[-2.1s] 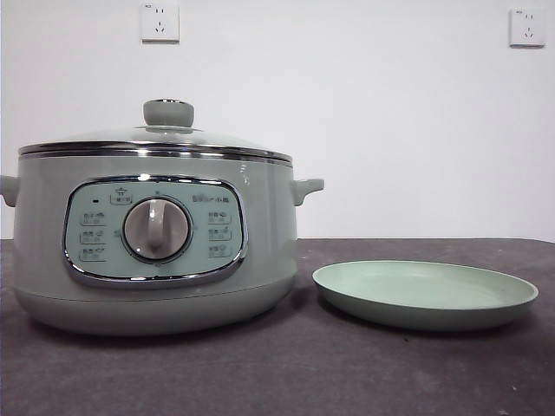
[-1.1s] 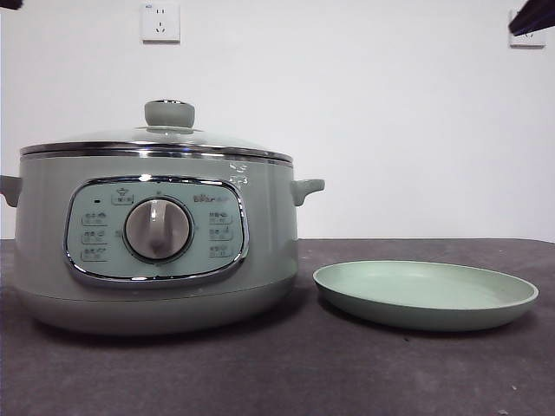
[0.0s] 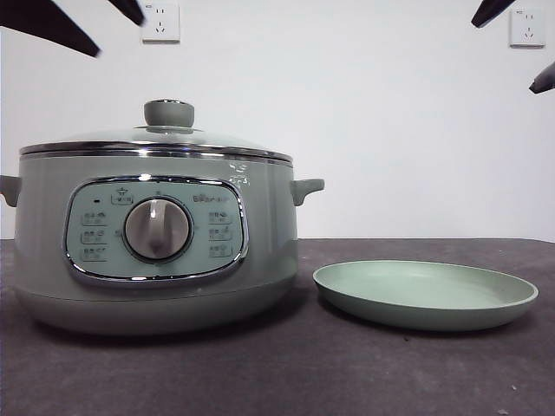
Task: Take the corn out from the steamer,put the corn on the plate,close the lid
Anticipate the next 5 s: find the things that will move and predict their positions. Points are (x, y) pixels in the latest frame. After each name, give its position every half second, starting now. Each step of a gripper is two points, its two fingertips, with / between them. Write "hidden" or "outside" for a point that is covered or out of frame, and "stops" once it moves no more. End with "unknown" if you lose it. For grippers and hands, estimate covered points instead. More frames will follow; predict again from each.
glass lid with knob: (156, 136) (156, 136) (156, 136) (143, 99) (87, 16) hidden hidden hidden hidden (39, 0) (41, 2)
yellow corn cob: hidden hidden hidden hidden hidden hidden hidden hidden hidden (297, 103) (387, 105)
left gripper: (98, 54)/(142, 23) (144, 124)/(194, 112) (145, 125)/(196, 118) (130, 78)/(181, 72) outside outside outside outside outside outside outside
right gripper: (474, 25)/(532, 90) (474, 25)/(532, 90) (474, 25)/(532, 90) (431, 14)/(487, 81) (282, 44)/(345, 106) (162, 91)/(235, 130) (121, 175)/(198, 189) (116, 231)/(185, 238) (166, 204)/(217, 202) (262, 130)/(299, 110) (365, 123)/(397, 100)

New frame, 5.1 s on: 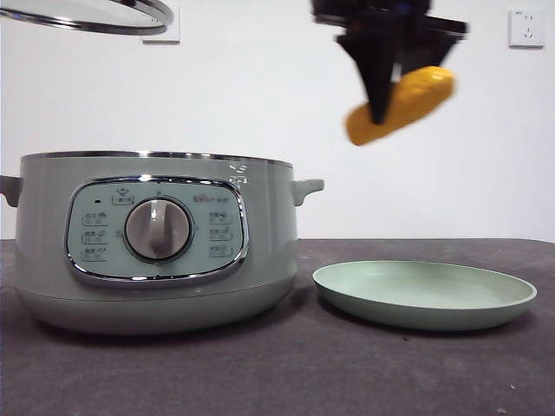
glass lid with knob: (42, 3) (58, 0) (67, 1) (69, 2) (71, 2) (80, 6) (99, 38) (143, 104) (152, 127) (155, 133) (155, 133)
yellow corn cob: (400, 105) (440, 177) (436, 226) (433, 255) (432, 276) (435, 283) stops
left gripper: outside outside outside outside outside outside outside (134, 78)/(184, 77) (143, 107)/(194, 106) (145, 121)/(197, 117) (114, 49)/(159, 44)
right gripper: (378, 124)/(409, 101) (414, 197)/(447, 176) (411, 243)/(444, 224) (408, 268)/(442, 252) (407, 290)/(441, 274) (403, 289)/(453, 279) (401, 235)/(463, 238) (414, 133)/(476, 143) (436, 106)/(499, 118) (436, 106)/(499, 118) (445, 76)/(506, 90)

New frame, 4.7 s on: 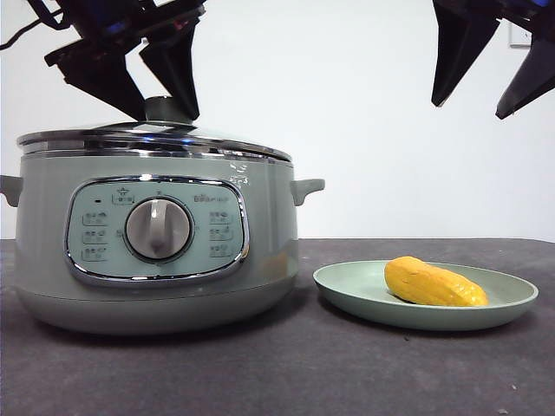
left gripper: (145, 121)/(197, 117) (95, 6)/(137, 0) outside outside outside outside outside outside outside outside outside
right gripper: (436, 106)/(499, 118) (452, 58)/(511, 73) (543, 22)/(553, 38) outside outside outside outside outside outside outside outside

